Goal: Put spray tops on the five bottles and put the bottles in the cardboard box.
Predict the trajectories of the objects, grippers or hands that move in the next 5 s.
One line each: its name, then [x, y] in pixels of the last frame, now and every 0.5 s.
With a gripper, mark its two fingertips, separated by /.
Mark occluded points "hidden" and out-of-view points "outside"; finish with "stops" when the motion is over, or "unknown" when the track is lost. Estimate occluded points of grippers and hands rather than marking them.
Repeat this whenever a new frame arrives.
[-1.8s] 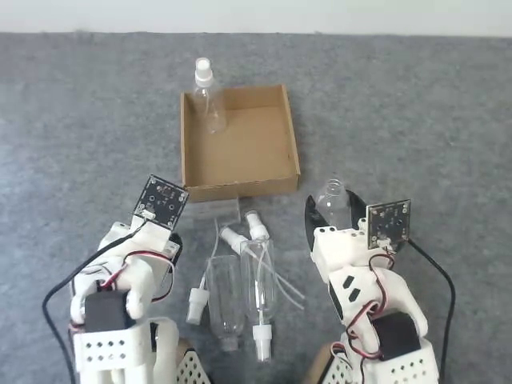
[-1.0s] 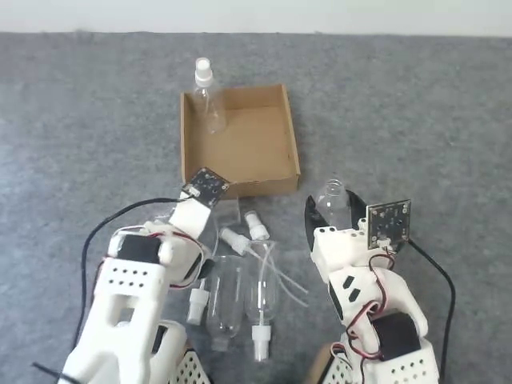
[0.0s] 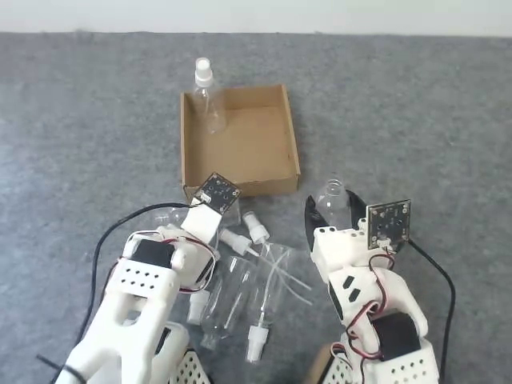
white spray top with tube: [201, 291] [201, 291] [189, 289] [177, 285] [155, 272] hidden [70, 272] [68, 272] [58, 266] stops
left gripper: [188, 263]/[212, 278] [190, 262]/[212, 276] [188, 266]/[200, 274] [181, 266]/[187, 271] [155, 255]/[162, 257] [107, 250]/[114, 250] [64, 259]/[71, 255] [52, 263]/[59, 257] [42, 260]/[48, 254] [44, 257]/[46, 257] [48, 255]/[47, 262]

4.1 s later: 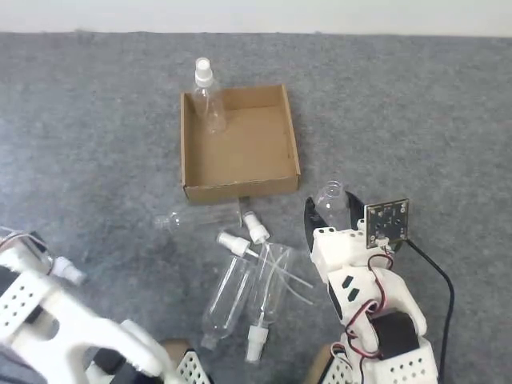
white spray top with tube: [56, 264] [57, 264] [58, 264] [58, 264] [58, 264] [60, 264] [59, 263] [67, 259] [70, 258] [73, 252] [77, 242]
left gripper: [40, 259]/[46, 253] [45, 257]/[46, 258] [49, 254]/[47, 262] [55, 252]/[50, 268] [66, 254]/[62, 278] [71, 256]/[69, 283] [73, 255]/[77, 281] [80, 249]/[88, 270] [82, 247]/[92, 266] [80, 238]/[93, 255] [81, 226]/[96, 244]

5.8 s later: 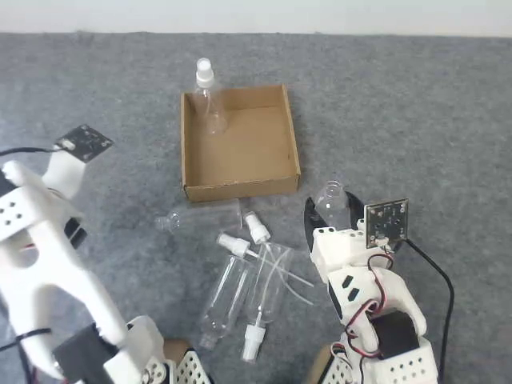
clear plastic bottle: [332, 210] [330, 211] [328, 212] [327, 212] [327, 212] [327, 212] [326, 212] [316, 215] [307, 217] stops
white spray top with tube: [67, 222] [61, 206] [79, 186] [104, 175] [141, 160] [180, 139] [222, 117] [246, 108] [263, 112] [276, 124] [271, 127]
left gripper: [66, 206]/[82, 224] [52, 189]/[70, 205] [67, 170]/[90, 181] [86, 158]/[110, 163] [125, 143]/[151, 146] [166, 122]/[193, 124] [207, 97]/[234, 100] [231, 86]/[257, 88] [248, 89]/[274, 93] [264, 102]/[289, 107] [257, 106]/[284, 110]
right gripper: [310, 198]/[346, 191] [309, 200]/[345, 194] [306, 201]/[342, 194] [305, 201]/[341, 194] [305, 201]/[341, 194] [304, 201]/[340, 194] [304, 203]/[340, 192] [293, 208]/[327, 192] [284, 211]/[317, 193] stops

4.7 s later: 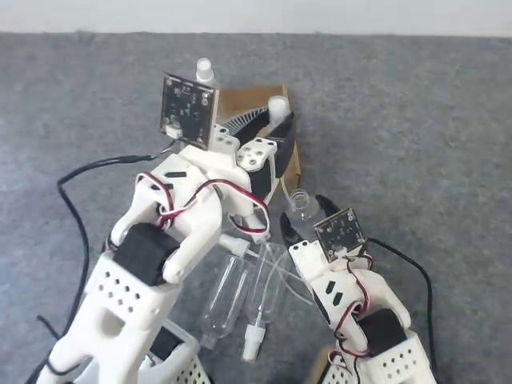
clear plastic bottle: [306, 218] [306, 218] [306, 218] [306, 218] [306, 218] [306, 218] [306, 218] [306, 218] [307, 218] [308, 218] [318, 215]
white spray top with tube: [280, 130] [266, 126] [266, 130] [285, 151] [293, 164] [296, 173] [298, 180] [298, 185] [298, 187] [301, 191] [312, 188]
left gripper: [269, 108]/[293, 113] [250, 105]/[278, 109] [252, 108]/[278, 114] [273, 132]/[296, 138] [281, 144]/[304, 150] [285, 154]/[307, 160] [288, 163]/[309, 169] [288, 169]/[309, 175] [286, 172]/[310, 179] [282, 181]/[318, 196] [276, 185]/[318, 207]
right gripper: [283, 213]/[316, 195] [283, 213]/[316, 195] [283, 213]/[316, 195] [283, 213]/[315, 195] [282, 213]/[314, 195] [282, 213]/[314, 195] [282, 213]/[314, 195] [282, 213]/[314, 195] [283, 213]/[315, 195] [285, 212]/[319, 194] [296, 206]/[331, 191]

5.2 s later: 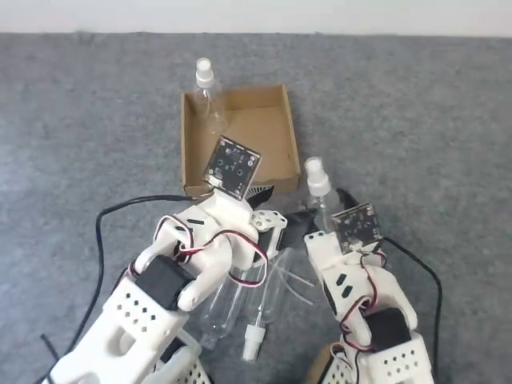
clear plastic bottle: [325, 212] [343, 204] [356, 195] [353, 184] [351, 172] [345, 169] [337, 171] [329, 173] [330, 174] [341, 177] [344, 179]
white spray top with tube: [319, 185] [344, 174] [363, 163] [362, 150] [360, 137] [355, 135] [348, 140] [340, 145] [341, 147] [352, 148] [355, 151]
left gripper: [274, 186]/[317, 210] [263, 180]/[307, 202] [256, 175]/[300, 196] [258, 177]/[304, 199] [261, 179]/[308, 202] [263, 180]/[310, 204] [265, 180]/[312, 204] [268, 181]/[313, 205] [263, 179]/[309, 201] [227, 163]/[279, 175] [196, 153]/[235, 154]
right gripper: [303, 202]/[338, 189] [321, 187]/[358, 180] [335, 172]/[374, 171] [332, 159]/[373, 157] [329, 147]/[372, 144] [322, 144]/[367, 140] [313, 148]/[360, 144] [305, 153]/[352, 147] [306, 154]/[353, 148] [318, 155]/[363, 152] [322, 158]/[365, 155]

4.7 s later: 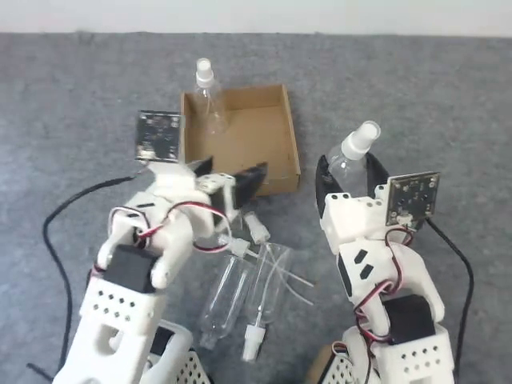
clear plastic bottle: [346, 178] [343, 180] [343, 180] [341, 184] [342, 182] [341, 173] [322, 154] [302, 130] [295, 114] [287, 99] [274, 85]
white spray top with tube: [357, 149] [354, 153] [354, 153] [352, 157] [352, 155] [351, 145] [328, 126] [306, 99] [298, 83] [290, 69] [275, 58]
left gripper: [213, 157]/[266, 164] [184, 150]/[214, 148] [144, 159]/[154, 159] [117, 168]/[129, 165] [107, 172]/[114, 169] [105, 171]/[111, 170] [98, 173]/[104, 171] stops
right gripper: [323, 155]/[367, 153] [322, 160]/[363, 157] [322, 160]/[363, 157] [320, 165]/[361, 162] [320, 163]/[362, 159] [316, 151]/[362, 147] [295, 137]/[340, 127] [276, 115]/[317, 104] [270, 102]/[310, 90] [263, 89]/[302, 79] [252, 77]/[289, 67]

